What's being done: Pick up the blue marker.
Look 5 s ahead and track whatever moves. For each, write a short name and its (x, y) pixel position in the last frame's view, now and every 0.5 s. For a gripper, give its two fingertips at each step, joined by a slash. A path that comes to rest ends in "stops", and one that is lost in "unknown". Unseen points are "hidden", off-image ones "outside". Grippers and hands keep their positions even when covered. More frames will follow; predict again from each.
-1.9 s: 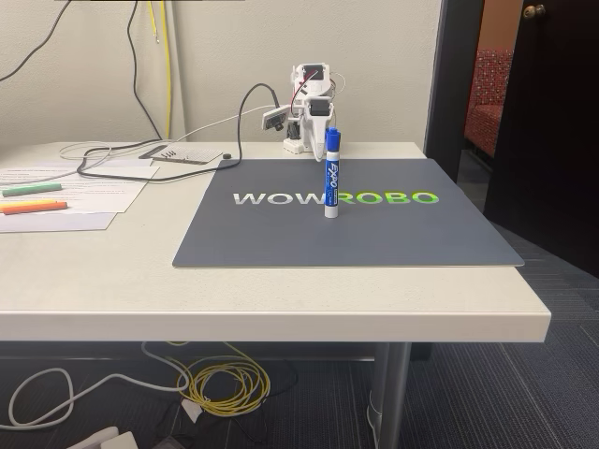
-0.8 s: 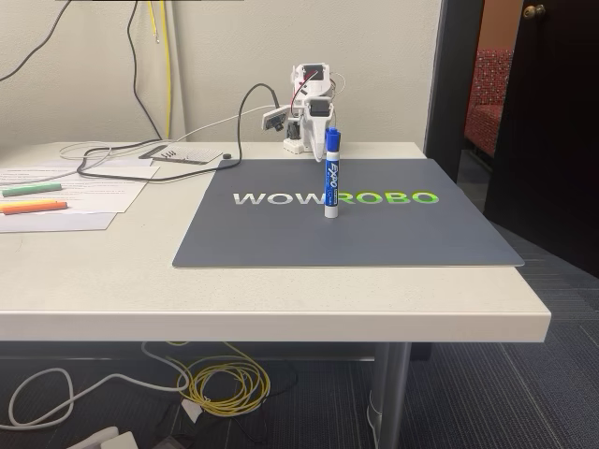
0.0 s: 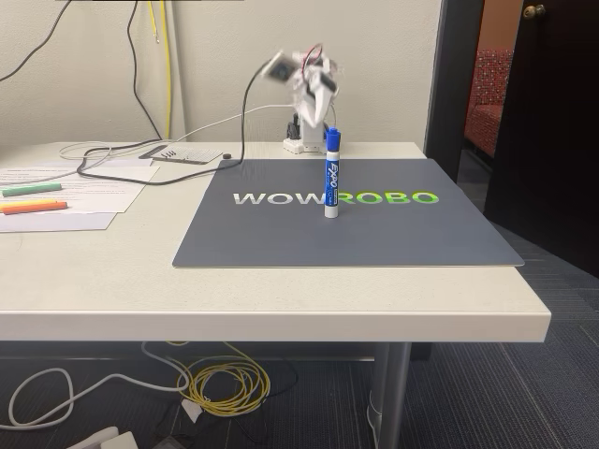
blue Expo marker: (332, 173) (332, 173) (332, 173) (332, 173) (332, 173) (332, 171) (332, 170) (325, 174) (293, 200) (290, 203) (290, 203)
gripper: (318, 127)/(318, 126) (319, 146)/(320, 146) (325, 175)/(344, 170) (328, 160)/(359, 150) (319, 171)/(353, 163) (319, 177)/(336, 173) (318, 178)/(324, 176) (316, 108)/(331, 95) (316, 116)/(344, 94) (310, 149)/(351, 131) (311, 153)/(331, 148)

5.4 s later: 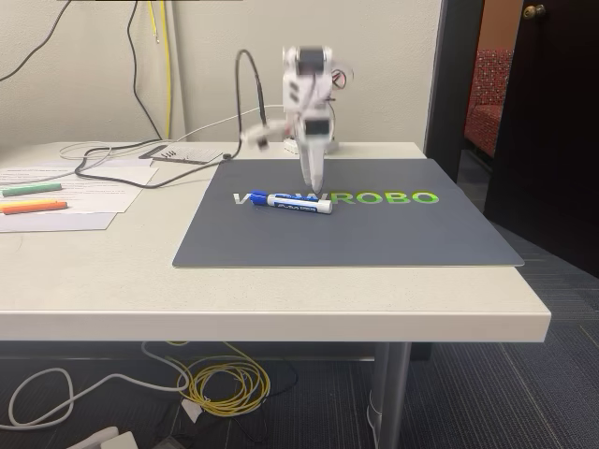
blue Expo marker: (290, 203) (290, 203) (290, 203) (290, 203) (290, 203) (290, 203) (290, 203) (290, 202) (290, 202) (290, 201) (290, 175)
gripper: (311, 182)/(315, 184) (304, 184)/(306, 185) (290, 194)/(290, 197) (291, 198)/(289, 202) (293, 202)/(292, 208) (293, 202)/(292, 205) (293, 201)/(293, 203) (294, 202)/(294, 205) (294, 203)/(295, 206) (294, 204)/(295, 206) (295, 194)/(295, 195)

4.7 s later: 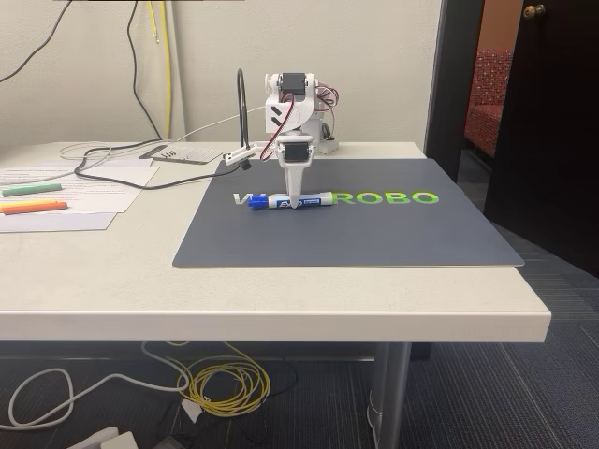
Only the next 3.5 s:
blue Expo marker: (290, 200) (289, 158) (297, 88) (311, 51) (314, 62) (315, 53) stops
gripper: (294, 204)/(295, 206) (294, 165)/(294, 165) (299, 89)/(299, 87) (316, 57)/(316, 53) (318, 71)/(318, 67) (319, 57)/(320, 50) stops

